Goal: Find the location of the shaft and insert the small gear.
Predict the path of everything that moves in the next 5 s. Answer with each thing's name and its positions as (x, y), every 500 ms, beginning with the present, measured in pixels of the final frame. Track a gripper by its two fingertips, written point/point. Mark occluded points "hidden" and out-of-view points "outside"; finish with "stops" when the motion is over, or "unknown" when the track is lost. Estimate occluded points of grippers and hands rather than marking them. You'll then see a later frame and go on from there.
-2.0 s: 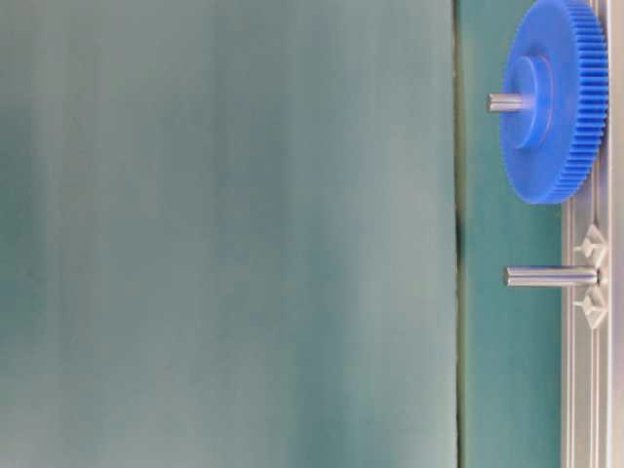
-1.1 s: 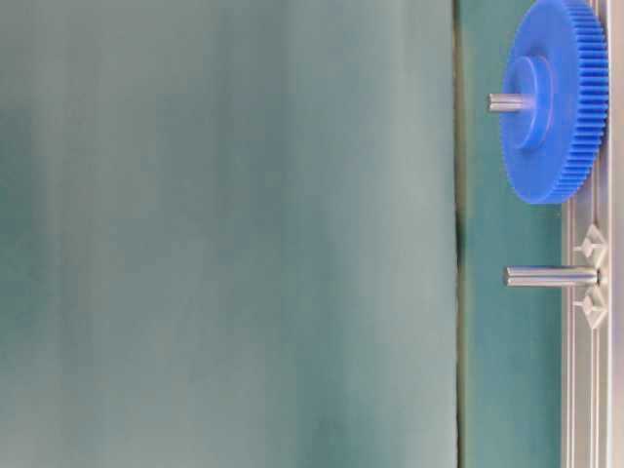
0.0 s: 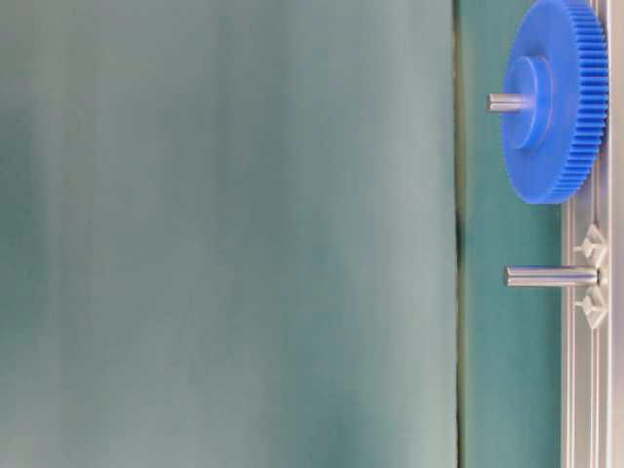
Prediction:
robot's left gripper: outside outside outside (442, 447)/(444, 450) (503, 389)/(506, 392) (600, 348)/(605, 350) outside outside outside outside outside

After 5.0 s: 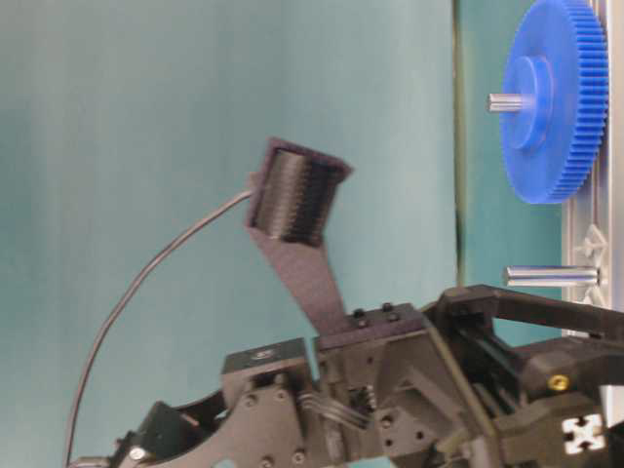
small blue gear: hidden hidden hidden hidden hidden hidden hidden (622, 316) (582, 314) (519, 303) (466, 290)
robot's left gripper: outside outside outside outside outside outside outside (616, 313)/outside (545, 301)/(606, 341) (452, 269)/(490, 300) (399, 264)/(425, 287)

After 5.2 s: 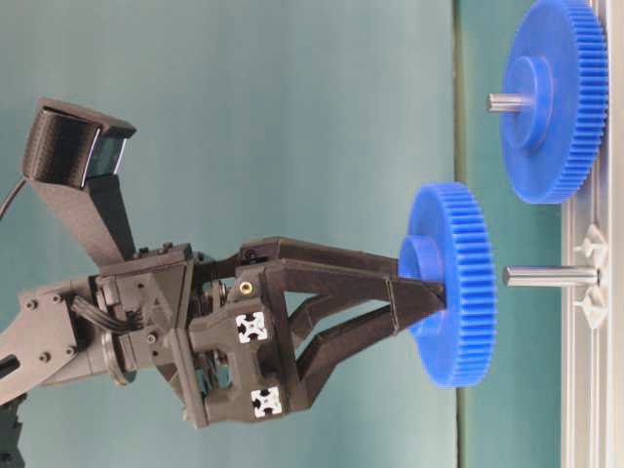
small blue gear: (451, 285) (446, 284) (464, 279) (491, 275) (504, 275) (503, 274) (503, 275) (508, 278) (512, 278) stops
robot's left gripper: (398, 265)/(423, 287) (393, 264)/(417, 284) (409, 260)/(436, 280) (431, 256)/(460, 272) (455, 255)/(489, 269) (456, 276)/(488, 289) (451, 260)/(481, 270) (461, 269)/(493, 282) (455, 262)/(486, 273) stops

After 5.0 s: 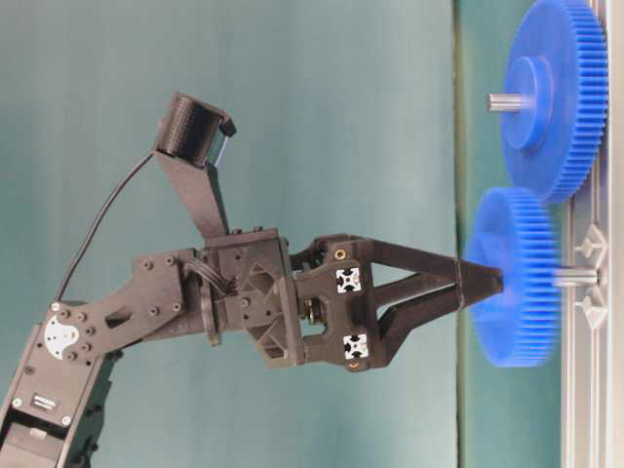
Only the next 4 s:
small blue gear: (514, 277) (548, 278) stops
robot's left gripper: (450, 261)/(488, 272) (427, 262)/(461, 274) (414, 261)/(446, 273) (398, 261)/(426, 273) (380, 262)/(404, 275) (371, 270)/(394, 284) (366, 270)/(388, 284) (362, 268)/(383, 282) (356, 271)/(375, 285)

